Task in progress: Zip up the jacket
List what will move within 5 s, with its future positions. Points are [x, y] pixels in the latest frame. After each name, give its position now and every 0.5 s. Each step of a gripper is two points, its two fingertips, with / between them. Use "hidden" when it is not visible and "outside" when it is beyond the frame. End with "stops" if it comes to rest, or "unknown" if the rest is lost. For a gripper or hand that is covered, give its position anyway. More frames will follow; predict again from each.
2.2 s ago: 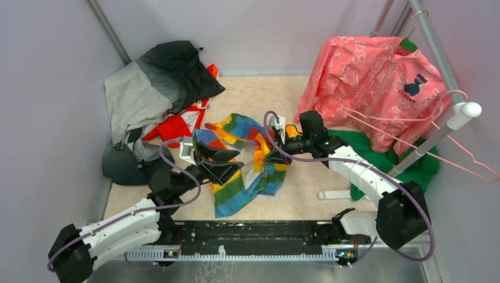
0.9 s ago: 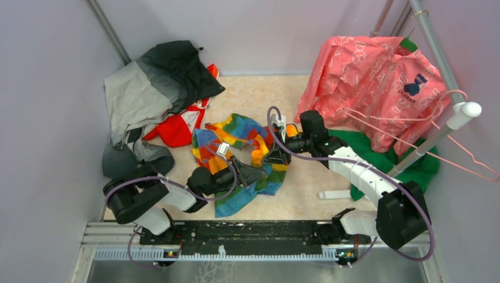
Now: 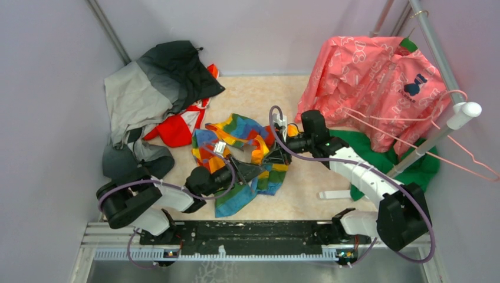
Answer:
robot's left gripper: [262, 166]/[264, 168] [263, 166]/[264, 167] [263, 168]/[263, 168] [258, 166]/[258, 166] [263, 172]/[263, 172] [259, 174]/[259, 174] [256, 181]/[259, 182] [243, 169]/[250, 179] [248, 165]/[256, 168] [254, 156]/[261, 155] [262, 150]/[262, 150]
robot's right gripper: [261, 160]/[261, 160] [261, 161]/[261, 160] [261, 160]/[261, 160] [263, 159]/[263, 159] [264, 159]/[264, 159] [265, 157]/[265, 157] [266, 163]/[267, 162] [267, 169]/[267, 168] [269, 173]/[269, 172] stops

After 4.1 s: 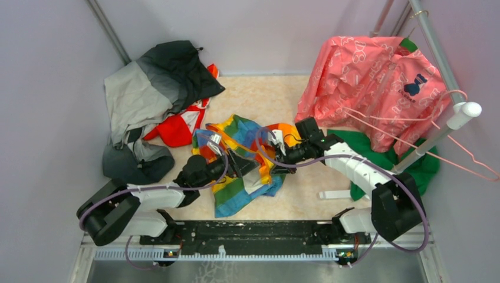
robot's left gripper: [250, 162]/[258, 163] [255, 155]/[261, 154] [264, 147]/[264, 147] [257, 135]/[261, 136] [263, 165]/[266, 169] [268, 171]/[272, 174] [268, 166]/[274, 169] [266, 157]/[272, 160] [276, 149]/[278, 150] [267, 134]/[267, 134] [268, 133]/[268, 133]
robot's right gripper: [269, 173]/[269, 172] [270, 174]/[270, 173] [273, 170]/[273, 169] [283, 159]/[283, 158] [280, 162]/[280, 160] [279, 163]/[280, 160] [281, 164]/[283, 160] [280, 160]/[281, 159] [279, 161]/[279, 160] [277, 162]/[280, 153] [273, 160]/[278, 152]

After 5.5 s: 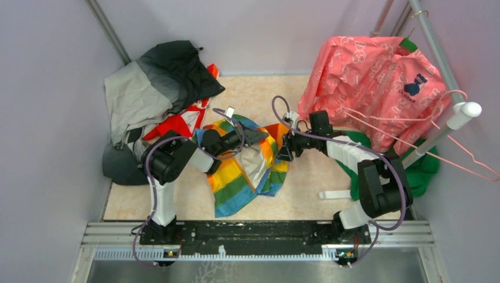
robot's left gripper: [267, 133]/[267, 133] [267, 133]/[267, 133] [265, 130]/[265, 130] [275, 134]/[275, 134] [257, 124]/[265, 127] [238, 147]/[249, 147] [240, 140]/[240, 140] [242, 142]/[248, 142] [240, 145]/[247, 147] [238, 153]/[243, 156] [230, 152]/[236, 158]
robot's right gripper: [274, 158]/[279, 151] [275, 161]/[276, 160] [284, 152]/[285, 152] [297, 154]/[298, 154] [301, 159]/[301, 159] [300, 159]/[300, 159] [302, 158]/[302, 158] [298, 159]/[298, 158] [297, 160]/[297, 159] [295, 162]/[299, 159] [294, 161]/[301, 155]

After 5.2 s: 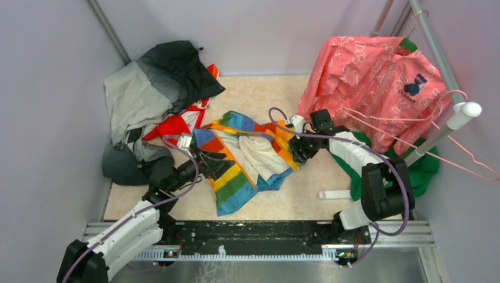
robot's left gripper: [225, 154]/[233, 160] [223, 158]/[228, 163] [224, 163]/[229, 165] [225, 168]/[230, 169] [224, 176]/[231, 175] [223, 173]/[229, 173] [222, 172]/[229, 172] [222, 172]/[229, 172] [226, 176]/[231, 177] [232, 184]/[237, 185] [237, 190]/[243, 189]
robot's right gripper: [294, 160]/[301, 152] [292, 159]/[298, 151] [287, 166]/[291, 156] [286, 174]/[287, 161] [262, 187]/[260, 177] [244, 179]/[248, 174] [244, 181]/[249, 177] [243, 185]/[246, 183] [242, 180]/[242, 180] [244, 174]/[244, 174] [241, 180]/[241, 180]

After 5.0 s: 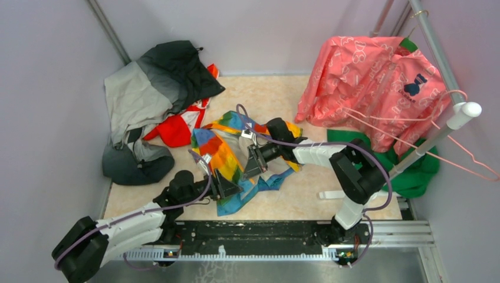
robot's left gripper: [237, 190]/[243, 189] [240, 189]/[245, 188] [242, 190]/[247, 190] stops
robot's right gripper: [241, 180]/[241, 179] [239, 184]/[239, 184] [238, 184]/[238, 184] [238, 185]/[238, 185] [240, 187]/[240, 187] [241, 188]/[241, 188] [240, 186]/[240, 186] [239, 185]/[239, 185] [242, 187]/[242, 184] [262, 170]/[262, 159] [289, 158]/[296, 148]

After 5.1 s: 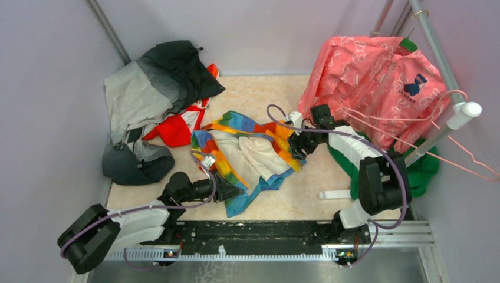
robot's right gripper: [292, 157]/[299, 148] [297, 161]/[303, 155] [295, 159]/[300, 155] [293, 162]/[296, 158] [291, 163]/[294, 160] [291, 165]/[294, 163] [292, 165]/[293, 164] [291, 155]/[291, 155] [292, 160]/[293, 159] [290, 162]/[294, 159] [288, 164]/[290, 163]

